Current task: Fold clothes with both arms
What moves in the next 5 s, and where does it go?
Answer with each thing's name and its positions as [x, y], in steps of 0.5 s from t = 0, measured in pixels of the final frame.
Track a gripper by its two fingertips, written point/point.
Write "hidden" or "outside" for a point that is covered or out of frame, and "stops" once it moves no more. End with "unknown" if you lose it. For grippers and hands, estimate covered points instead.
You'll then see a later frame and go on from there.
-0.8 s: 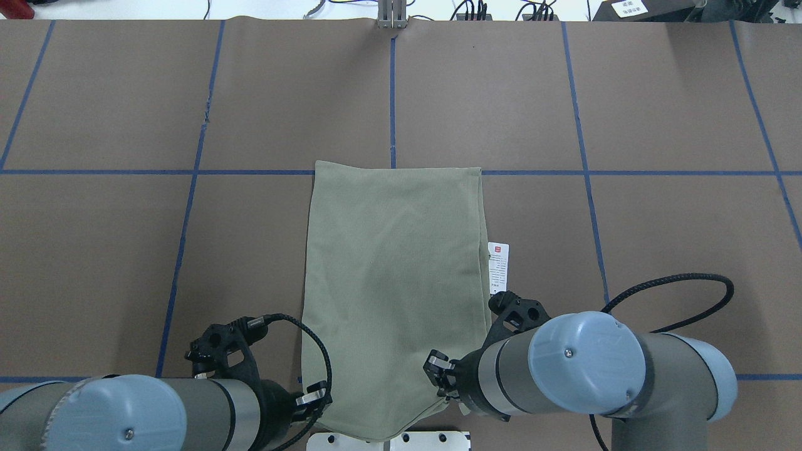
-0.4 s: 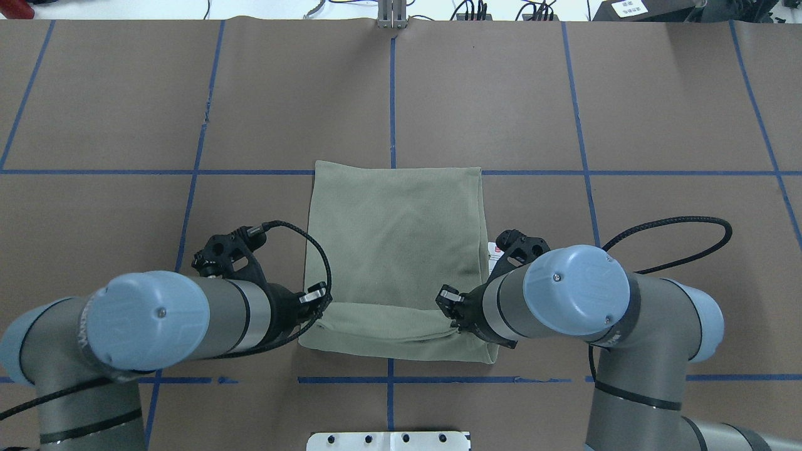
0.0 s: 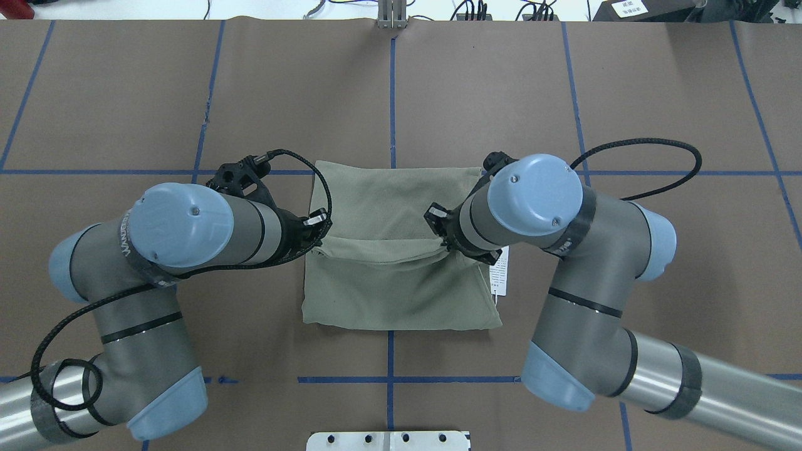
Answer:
olive green garment: [399, 249] [396, 240] [396, 237] stops
robot's left gripper: [316, 243]/[318, 242] [322, 221]/[323, 220] [320, 182]/[322, 180] [291, 150]/[317, 131] [269, 142]/[309, 120] [180, 102]/[226, 92] outside/[51, 85] outside outside outside outside
robot's right gripper: [447, 247]/[448, 248] [439, 197]/[440, 197] [436, 185]/[437, 185] [431, 171]/[449, 185] [438, 138]/[473, 166] [505, 103]/[547, 121] [656, 79]/[703, 81] [801, 125]/outside outside outside outside

